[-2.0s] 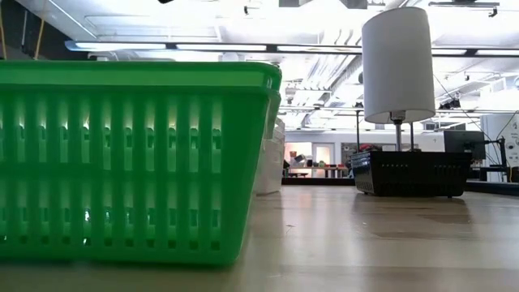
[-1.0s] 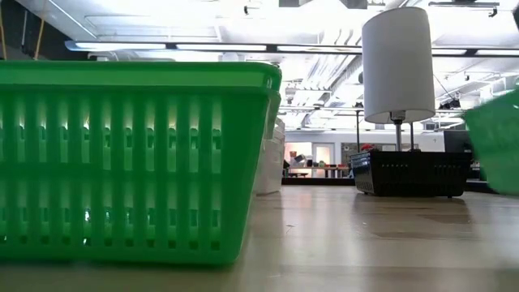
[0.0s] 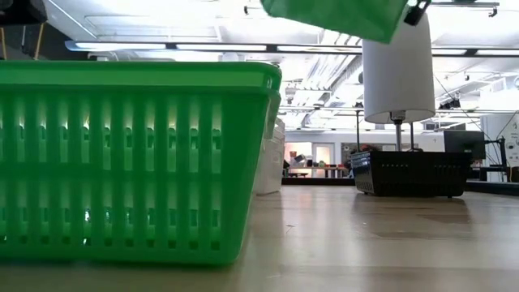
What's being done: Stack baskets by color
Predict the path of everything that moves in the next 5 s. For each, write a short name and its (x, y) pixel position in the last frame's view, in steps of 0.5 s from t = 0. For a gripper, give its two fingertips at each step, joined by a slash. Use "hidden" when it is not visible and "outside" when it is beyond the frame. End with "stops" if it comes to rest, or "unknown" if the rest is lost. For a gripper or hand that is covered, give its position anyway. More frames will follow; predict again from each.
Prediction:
green slotted basket: (69, 174) (87, 175) (160, 175) (233, 176) (268, 177) (287, 177) (287, 177) (287, 177) (287, 177) (293, 176) (302, 175)
green slotted basket: (69, 152) (87, 152) (161, 153) (234, 153) (269, 154) (288, 154) (288, 154) (288, 154) (288, 154) (294, 154) (302, 155)
green slotted basket: (345, 0) (331, 0) (332, 0) (333, 0) (331, 0) (331, 0) (331, 3) (329, 9) (327, 14) (318, 60) (306, 125)
robot's left gripper: outside outside (71, 124)/(58, 117) (113, 120)/(103, 111) (133, 111)/(124, 98) (109, 51)/(100, 37) outside outside stops
robot's right gripper: (370, 14)/(370, 14) (359, 24)/(359, 24) (362, 23)/(362, 23) (364, 14)/(364, 14) (364, 17)/(364, 17) (354, 13)/(354, 13) outside (342, 50)/(342, 50) (348, 93)/(348, 93) (339, 101)/(339, 101) (334, 99)/(330, 105)

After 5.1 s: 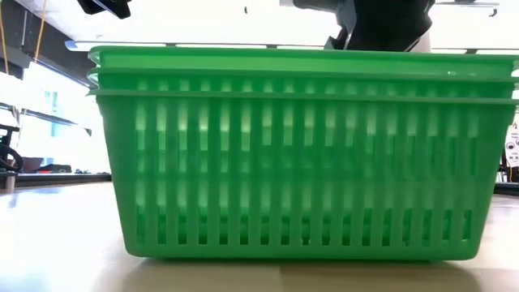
green slotted basket: (303, 175) (303, 175) (303, 175) (303, 175) (303, 175) (303, 175) (303, 175) (303, 175) (305, 174) (287, 174) (269, 174)
green slotted basket: (303, 155) (303, 155) (303, 155) (303, 155) (303, 155) (303, 155) (303, 155) (303, 155) (305, 155) (287, 159) (269, 164)
green slotted basket: (304, 134) (304, 134) (304, 134) (304, 134) (304, 134) (304, 134) (304, 134) (304, 134) (306, 134) (288, 143) (270, 152)
robot's left gripper: outside (143, 4)/outside (185, 50)/(186, 47) (195, 77)/(195, 76) (194, 76)/(189, 73) (161, 44)/(155, 35) (128, 21)/(119, 8) (137, 27)/(130, 14) stops
robot's right gripper: (333, 98)/(328, 106) (321, 69)/(316, 81) (303, 63)/(301, 71) (325, 10)/(324, 21) (349, 6)/(345, 18) (354, 5)/(346, 21) (325, 51)/(316, 64) (324, 107)/(314, 116) (318, 128)/(311, 134) (292, 140)/(290, 144) (283, 161)/(285, 163)

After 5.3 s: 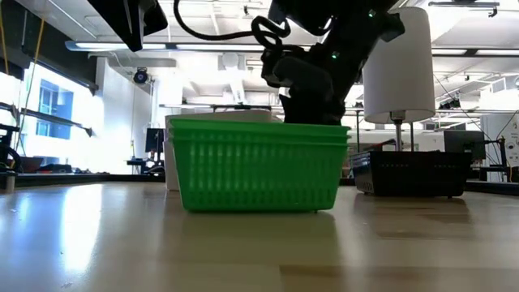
robot's left gripper: (137, 27)/(129, 16) (138, 28)/(129, 17) (138, 28)/(129, 17) (138, 28)/(129, 17) (138, 28)/(128, 17) (138, 22)/(127, 11) (118, 9)/outside outside outside (84, 5)/outside (86, 21)/(71, 12)
robot's right gripper: (278, 161)/(282, 163) (279, 128)/(283, 130) (248, 102)/(252, 106) (248, 125)/(253, 128) (261, 135)/(266, 136) (285, 108)/(288, 110) (311, 33)/(309, 39) (362, 27)/(357, 36) (407, 27)/(400, 37) (440, 17)/(429, 28) (440, 47)/(429, 57)

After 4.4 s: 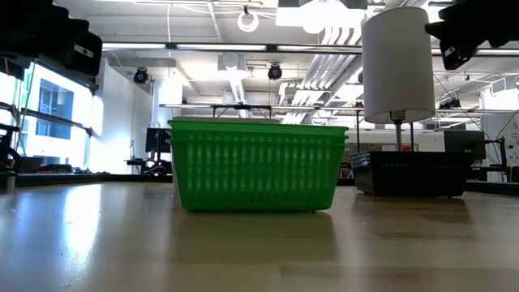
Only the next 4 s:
robot's left gripper: (83, 2)/outside (83, 16)/(66, 6) (97, 43)/(85, 36) (96, 43)/(84, 36) (86, 33)/(71, 24) (83, 36)/(68, 25) stops
robot's right gripper: (435, 17)/(425, 28) (441, 37)/(430, 47) (438, 52)/(427, 61) stops

